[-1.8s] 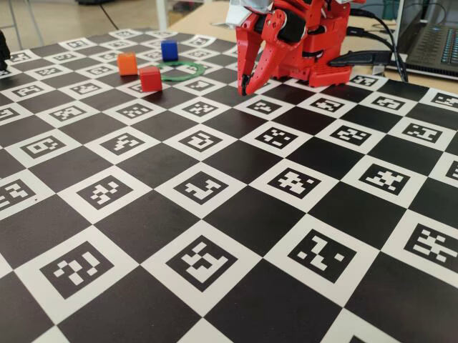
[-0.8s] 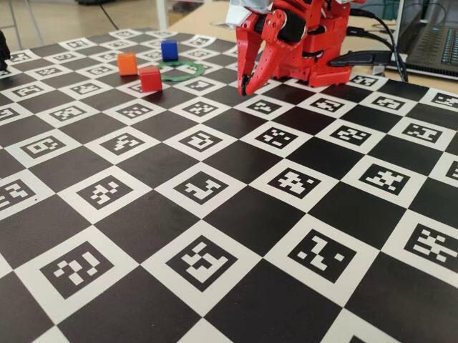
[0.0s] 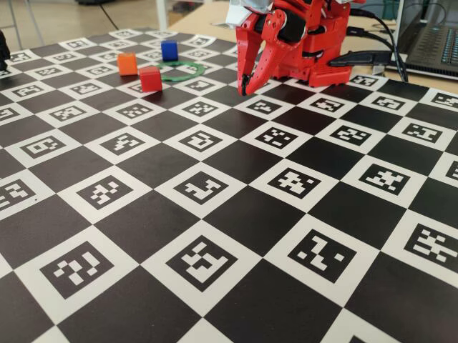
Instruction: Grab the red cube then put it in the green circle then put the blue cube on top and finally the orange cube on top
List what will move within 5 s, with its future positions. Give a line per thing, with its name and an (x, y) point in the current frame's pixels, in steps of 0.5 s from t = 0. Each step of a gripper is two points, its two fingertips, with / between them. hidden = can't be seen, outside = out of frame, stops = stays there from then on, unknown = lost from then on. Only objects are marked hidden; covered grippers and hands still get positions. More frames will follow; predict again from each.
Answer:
red robot gripper: (246, 94)/(242, 95) (246, 94)/(242, 95) (249, 94)/(244, 96) (252, 95)/(246, 97) (257, 82)/(251, 83) (262, 61)/(256, 63) outside outside (147, 3)/(180, 0) (125, 3)/(174, 0) (114, 32)/(171, 29)

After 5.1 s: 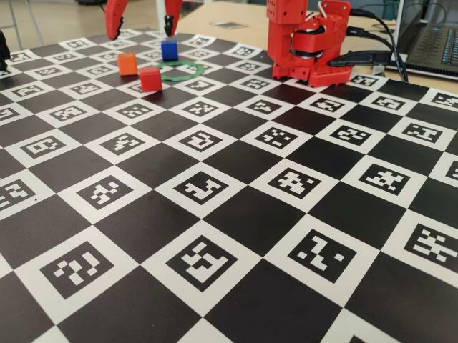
red cube: (150, 79) (150, 79) (150, 79) (150, 79) (150, 79) (150, 79) (150, 79) (150, 79) (151, 79) (152, 78) (147, 65)
red robot gripper: (114, 39)/(170, 36) (116, 66)/(172, 61) (116, 81)/(172, 74) (114, 83)/(170, 78) (111, 83)/(170, 79) (109, 82)/(171, 81) (111, 84)/(174, 84) (106, 82)/(170, 84) (113, 84)/(168, 84) (137, 85)/(165, 83) (132, 73)/(161, 70)

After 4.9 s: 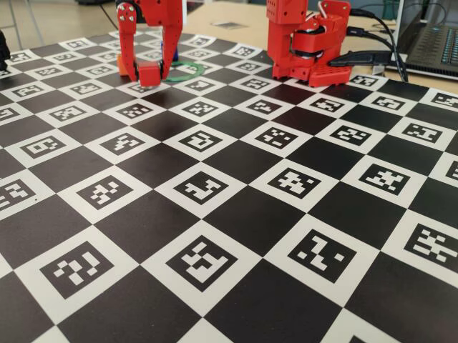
red cube: (149, 74) (139, 33) hidden hidden hidden (171, 18) (175, 41) (178, 51) (179, 53) (178, 55) (178, 57)
red robot gripper: (135, 81)/(163, 79) (123, 41)/(153, 38) outside outside outside (158, 26)/(179, 20) (162, 50)/(182, 43) (165, 60)/(184, 53) (167, 62)/(185, 56) (166, 64)/(185, 58) (165, 67)/(184, 60)

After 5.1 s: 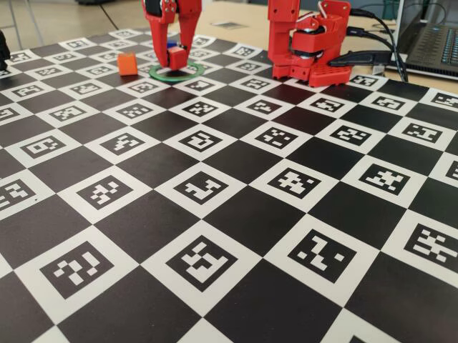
red robot gripper: (165, 67)/(184, 61) (165, 70)/(184, 63) (165, 71)/(184, 63) (165, 71)/(185, 64) (154, 72)/(185, 64) (153, 73)/(190, 65) (147, 54)/(188, 50) (140, 25)/(183, 24) outside outside (142, 19)/(185, 18)

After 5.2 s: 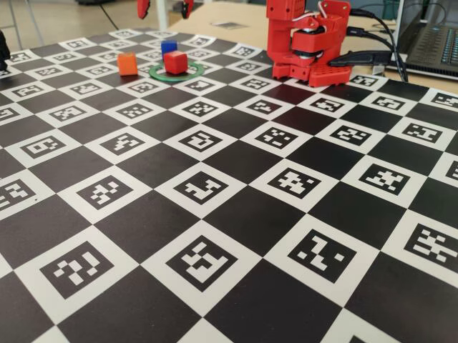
red robot gripper: (142, 19)/(185, 18) (143, 36)/(186, 35) (144, 51)/(186, 49) (140, 54)/(183, 52) (139, 54)/(182, 52) (139, 54)/(185, 53) (140, 55)/(187, 54) (141, 56)/(189, 55) (140, 56)/(189, 55) (138, 55)/(186, 55) (145, 57)/(185, 55)

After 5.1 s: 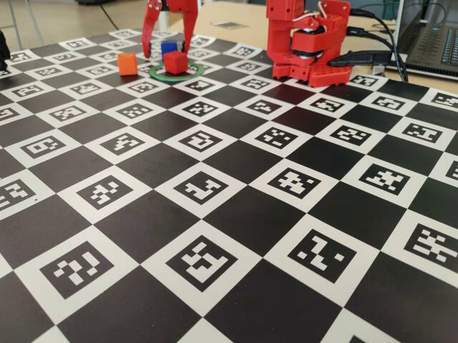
blue cube: (170, 51) (171, 51) (171, 48) (168, 35) (165, 12) hidden hidden hidden (177, 14) (177, 19) (177, 26)
red robot gripper: (147, 58)/(185, 55) (155, 58)/(183, 55) (160, 56)/(182, 53) (156, 43)/(179, 41) (154, 20)/(177, 18) outside outside outside (167, 26)/(185, 18) (166, 30)/(185, 23) (165, 38)/(184, 31)

